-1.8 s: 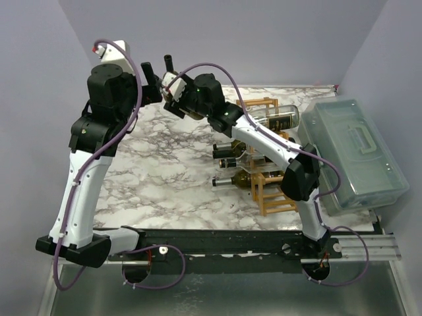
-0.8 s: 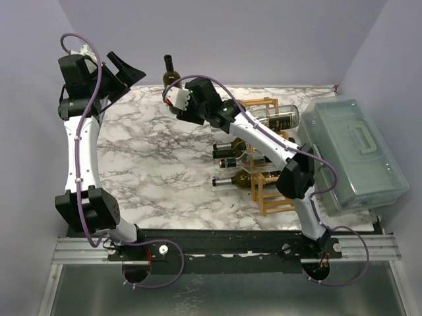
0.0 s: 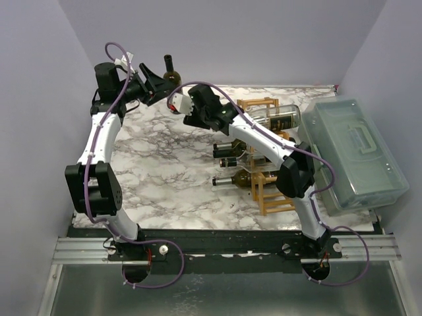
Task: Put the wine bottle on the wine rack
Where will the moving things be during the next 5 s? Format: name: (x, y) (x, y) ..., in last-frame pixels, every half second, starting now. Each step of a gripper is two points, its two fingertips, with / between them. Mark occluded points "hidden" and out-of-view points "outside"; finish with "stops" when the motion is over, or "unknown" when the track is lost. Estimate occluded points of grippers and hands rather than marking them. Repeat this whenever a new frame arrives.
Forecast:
green wine bottle with brown label: (200, 109) (201, 109) (201, 109) (203, 109) (205, 109) (206, 113) (204, 118) (199, 126) (195, 129) (188, 132) (180, 134)
large clear bottle with black label: (266, 120) (267, 119) (267, 119) (269, 119) (272, 119) (275, 120) (276, 120) (276, 120) (276, 120) (273, 121) (268, 123)
robot's left gripper: (167, 93)/(174, 84) (175, 100)/(181, 91) (178, 100)/(181, 96) (186, 103)/(188, 100) (187, 107)/(190, 102) (190, 108)/(192, 105) (178, 112)/(185, 105) (179, 141)/(183, 137) (182, 150)/(185, 146) (182, 153)/(184, 150) (176, 157)/(179, 153)
robot's right gripper: (204, 117)/(209, 99) (205, 116)/(210, 99) (205, 117)/(209, 99) (207, 118)/(211, 100) (209, 120)/(212, 102) (210, 122)/(213, 104) (196, 124)/(199, 105) (188, 142)/(185, 124) (182, 143)/(176, 127) (181, 146)/(175, 130) (182, 150)/(177, 128)

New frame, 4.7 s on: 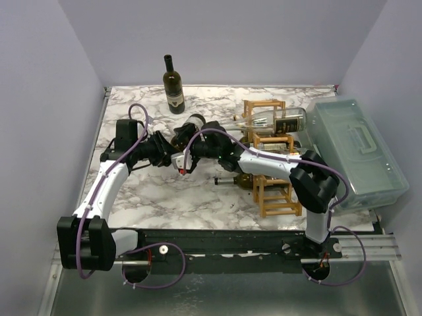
green wine bottle with brown label: (185, 134) (176, 134) (177, 132) (182, 129) (185, 124) (190, 127) (196, 133) (201, 138) (207, 141) (208, 140) (207, 136)
large clear bottle with black label: (271, 122) (266, 124) (266, 124) (266, 124) (266, 124) (263, 122) (260, 121) (257, 119) stops
olive bottle with silver neck: (255, 180) (257, 182) (257, 182) (257, 182) (257, 182) (259, 181) (262, 179) (264, 177) stops
green bottle with silver neck: (255, 145) (251, 147) (251, 147) (251, 147) (251, 147) (249, 146) (247, 145) (245, 144) stops
robot's left gripper: (179, 157)/(183, 154) (174, 155)/(178, 152) (173, 155)/(177, 153) (174, 152)/(179, 150) (176, 149)/(180, 147) (182, 148)/(186, 146) (185, 153)/(189, 151) (186, 162)/(190, 161) (193, 166)/(197, 165) (193, 162)/(197, 162) (192, 158)/(196, 158)
robot's right gripper: (180, 152)/(173, 131) (174, 140)/(173, 116) (180, 94)/(203, 77) (215, 104)/(236, 99) (231, 112)/(246, 110) (238, 109)/(252, 107) (239, 107)/(242, 106) (227, 109)/(230, 107) (228, 108)/(230, 106) stops

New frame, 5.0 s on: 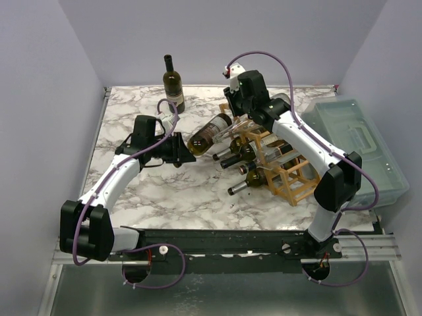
green wine bottle with brown label: (207, 136) (210, 133) (218, 128) (227, 121) (231, 118) stops
green wine bottle with white label: (173, 88) (173, 88) (173, 88) (173, 88) (173, 88) (173, 88) (173, 88) (173, 88) (173, 88) (170, 93) (170, 125)
robot's left gripper: (192, 158)/(196, 158) (197, 154)/(200, 155) (204, 146)/(208, 148) (214, 137)/(217, 139) (212, 133)/(221, 136) (191, 133)/(206, 136) (158, 94)/(178, 90) (156, 66)/(177, 64) (164, 60)/(171, 60) (162, 68)/(169, 68) (160, 93)/(167, 93)
robot's right gripper: (228, 107)/(233, 104) (226, 108)/(231, 105) (224, 109)/(228, 106) (223, 109)/(228, 106) (221, 110)/(228, 106) (216, 113)/(230, 105) (219, 106)/(241, 98) (237, 107)/(261, 99) (241, 115)/(264, 108) (233, 117)/(255, 107) (194, 134)/(209, 118)

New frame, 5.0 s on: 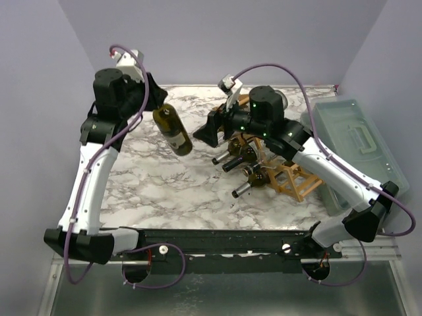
green wine bottle with white label: (170, 125) (187, 176) (188, 183) (188, 186) (188, 186) (196, 189) (223, 188) (258, 196) hidden (262, 186) (280, 178)
robot's left gripper: (160, 92)/(167, 92) (189, 146)/(195, 149) (183, 142)/(198, 149) (177, 141)/(199, 150) (142, 128)/(170, 131) (131, 130)/(161, 132) (133, 132)/(162, 134) (140, 133)/(169, 135) (148, 136)/(175, 138) (150, 140)/(177, 143) (155, 142)/(181, 147)
robot's right gripper: (194, 133)/(209, 117) (202, 149)/(217, 134) (204, 156)/(218, 141) (195, 185)/(204, 165) (177, 178)/(187, 159) (172, 175)/(175, 169) (202, 177)/(203, 168) (238, 198)/(236, 188) (236, 201)/(234, 193) (237, 200)/(235, 192) (254, 202)/(251, 196)

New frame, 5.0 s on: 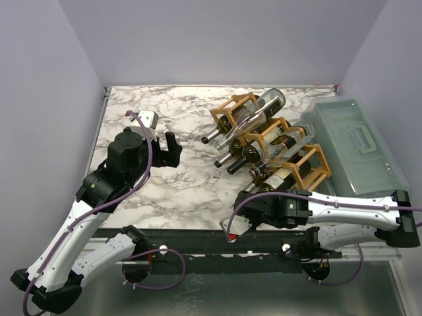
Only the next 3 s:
robot's left gripper: (155, 143)/(181, 147) (156, 143)/(182, 149) (159, 145)/(185, 151) (160, 146)/(185, 152) (160, 146)/(184, 153) (156, 133)/(182, 139) (134, 98)/(166, 102)
robot's right gripper: (254, 202)/(251, 196) (258, 203)/(254, 198) (263, 194)/(259, 188) (267, 188)/(261, 180) (255, 200)/(243, 178) (243, 175)/(254, 141) (282, 105)/(313, 101)

